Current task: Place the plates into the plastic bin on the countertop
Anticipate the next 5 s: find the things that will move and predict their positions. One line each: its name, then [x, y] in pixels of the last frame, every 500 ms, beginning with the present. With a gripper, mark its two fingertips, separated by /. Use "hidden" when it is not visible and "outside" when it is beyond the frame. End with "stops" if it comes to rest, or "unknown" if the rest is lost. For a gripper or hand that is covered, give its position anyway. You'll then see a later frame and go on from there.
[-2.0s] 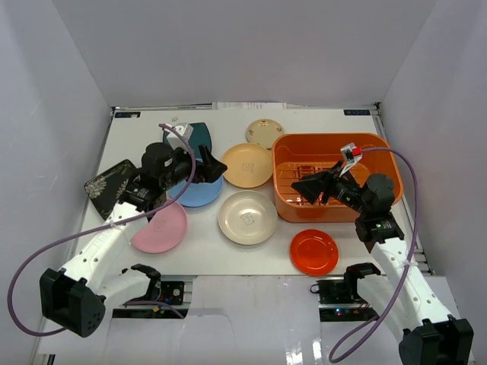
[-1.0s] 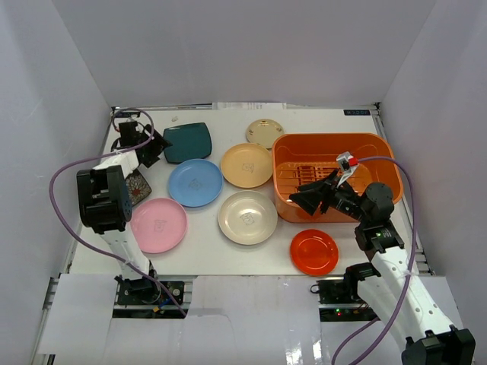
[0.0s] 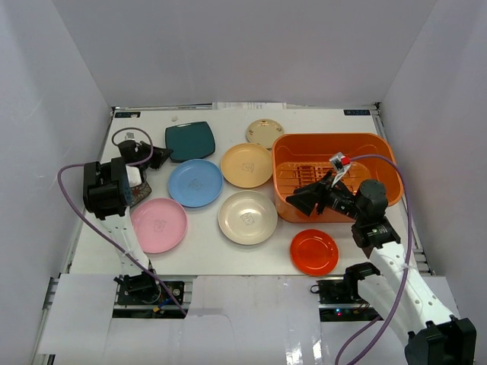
dark teal square plate: [190, 141] [191, 128] [196, 121] [221, 138] [240, 148] [307, 135] [324, 159] [326, 174] stops
robot's left gripper: [170, 150]/[170, 150] [158, 122]/[158, 122] [174, 132]/[174, 132] [193, 142]/[193, 142] [196, 157]/[199, 152] [218, 177]/[226, 178] [234, 201]/[248, 214] [230, 200]/[247, 213] [220, 195]/[241, 200] [189, 208]/[210, 204] [168, 233]/[190, 227]
robot's right gripper: [286, 197]/[293, 190] [255, 183]/[264, 175] [237, 142]/[254, 136] [238, 140]/[252, 137] [261, 144]/[261, 144] [328, 137]/[328, 137] [350, 160]/[350, 161] [342, 167]/[351, 171] [334, 141]/[356, 147] [256, 195]/[264, 189] [237, 243]/[246, 229]

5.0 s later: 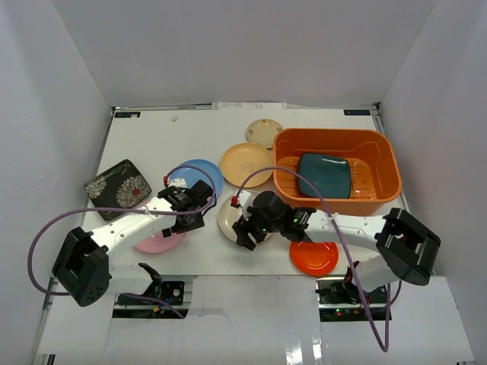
cream round plate: [248, 217] [248, 217] [248, 178] [329, 148] [325, 176] [325, 175] [325, 175] [325, 175] [325, 175] hidden hidden
pink round plate: [157, 225] [157, 225] [150, 237] [174, 214] [225, 161] [281, 147] [315, 160] [328, 172] stops
robot's left gripper: [169, 232]/[191, 226] [169, 234]/[187, 230] [179, 231]/[179, 231] [197, 204]/[197, 204] [249, 155]/[249, 155] [313, 150]/[313, 150] [346, 177]/[346, 177] [342, 168]/[358, 186] [247, 123]/[266, 127] [179, 187]/[196, 184] [181, 193]/[198, 191]
robot's right gripper: [237, 241]/[246, 227] [234, 241]/[234, 240] [239, 212]/[239, 212] [299, 155]/[299, 155] [297, 174]/[307, 171] [362, 137]/[362, 137] [403, 141]/[403, 141] [396, 143]/[398, 144] [336, 136]/[341, 136] [245, 172]/[252, 166] [234, 188]/[241, 178]

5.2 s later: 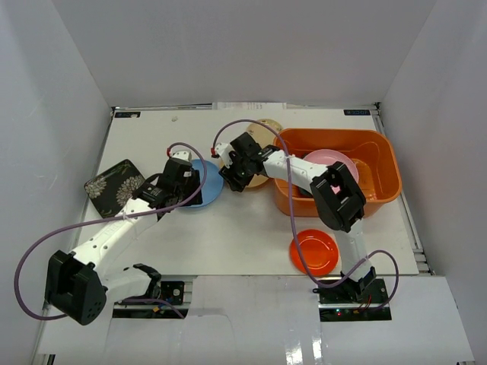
yellow round plate: [247, 165] [243, 155] [251, 132] [331, 132] [331, 172] stops
blue round plate: [196, 183] [196, 183] [195, 183] [193, 185] [193, 194] [265, 148] [322, 140] [342, 158] [333, 168] [330, 172] [330, 172]
robot's left gripper: [182, 197]/[199, 196] [192, 193]/[207, 193] [201, 193]/[215, 195] [213, 199]/[216, 199] [219, 192]/[219, 192] [293, 162]/[293, 162] [354, 163]/[354, 163] [353, 172]/[361, 184] [328, 124]/[342, 136] [235, 124]/[245, 119] [247, 135]/[254, 130]
robot's right gripper: [233, 189]/[238, 181] [227, 176]/[227, 176] [225, 133]/[225, 133] [304, 146]/[304, 146] [296, 169]/[309, 166] [342, 137]/[342, 137] [408, 150]/[408, 150] [404, 154]/[404, 154] [381, 149]/[381, 149] [308, 169]/[311, 168] [293, 193]/[296, 191]

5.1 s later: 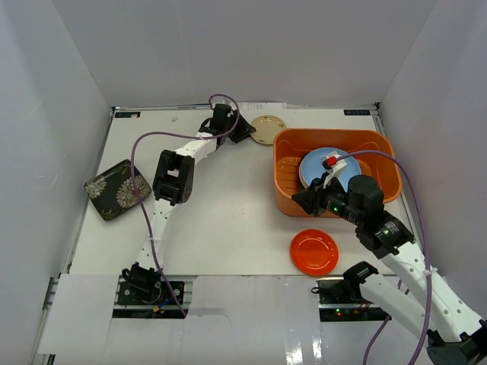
small beige patterned plate: [267, 130] [266, 129] [234, 127] [226, 112] [222, 118] [203, 114] [205, 112] [242, 121] [294, 137] [324, 155] [327, 170]
small red plate: [314, 252] [314, 252] [314, 252] [313, 252] [305, 249] [268, 219] hidden hidden [329, 174] [329, 174] hidden
robot's left gripper: [248, 135]/[254, 130] [248, 132]/[248, 132] [216, 133]/[216, 133] [203, 118]/[203, 118] [199, 126]/[199, 126] [180, 120]/[180, 120] [170, 115]/[170, 115] [217, 127]/[217, 127] [271, 129]/[271, 129] [308, 148]/[308, 148] [302, 137]/[325, 140]
robot's right gripper: [292, 195]/[295, 193] [292, 229]/[304, 223] [287, 249]/[302, 244] [286, 256]/[297, 251] [292, 251]/[292, 250] [237, 232]/[237, 232] [300, 155]/[300, 155] [310, 163]/[316, 162] [356, 140]/[356, 140] [361, 139]/[361, 139] [339, 146]/[344, 147]

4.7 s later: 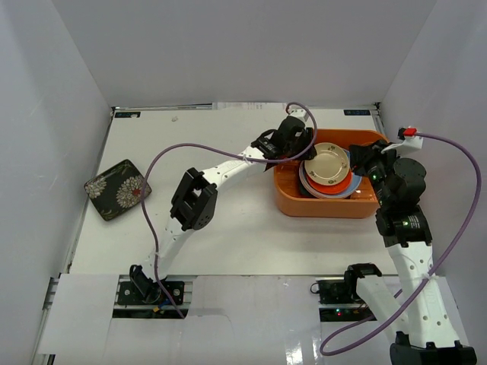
small beige patterned plate: [326, 163] [327, 174] stops
black floral square plate: [118, 189] [118, 189] [118, 189] [118, 189] [119, 190] [124, 191] [149, 207] [160, 214] [165, 204] [245, 166] [335, 153]
robot's left gripper: [305, 152]/[316, 153] [272, 120]/[297, 125] [146, 153]/[171, 152] [152, 187]/[177, 186] [154, 193]/[178, 192] [153, 194]/[178, 191] [154, 194]/[180, 192] [155, 193]/[181, 191] [151, 188]/[176, 186] [159, 176]/[182, 179] [175, 186]/[200, 191]
robot's right gripper: [352, 145]/[353, 145] [314, 146]/[322, 146] [192, 176]/[202, 172] [149, 184]/[161, 182] [147, 183]/[156, 185] [148, 188]/[150, 189] [191, 210]/[192, 210] [182, 210]/[188, 210] [187, 205]/[187, 205] [273, 129]/[274, 129] [357, 167]/[358, 167]

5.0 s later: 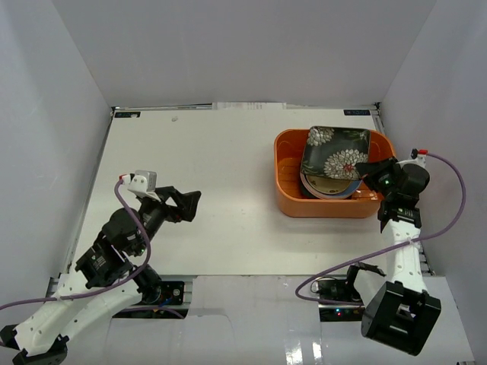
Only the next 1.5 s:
black floral square plate: [336, 153] [332, 171] stops
robot's left gripper: [175, 186]/[200, 191] [176, 185]/[201, 189] [175, 184]/[201, 188] [170, 161]/[197, 167]
robot's right gripper: [357, 163]/[358, 164] [352, 172]/[359, 180] [378, 145]/[393, 162] [377, 125]/[398, 129]

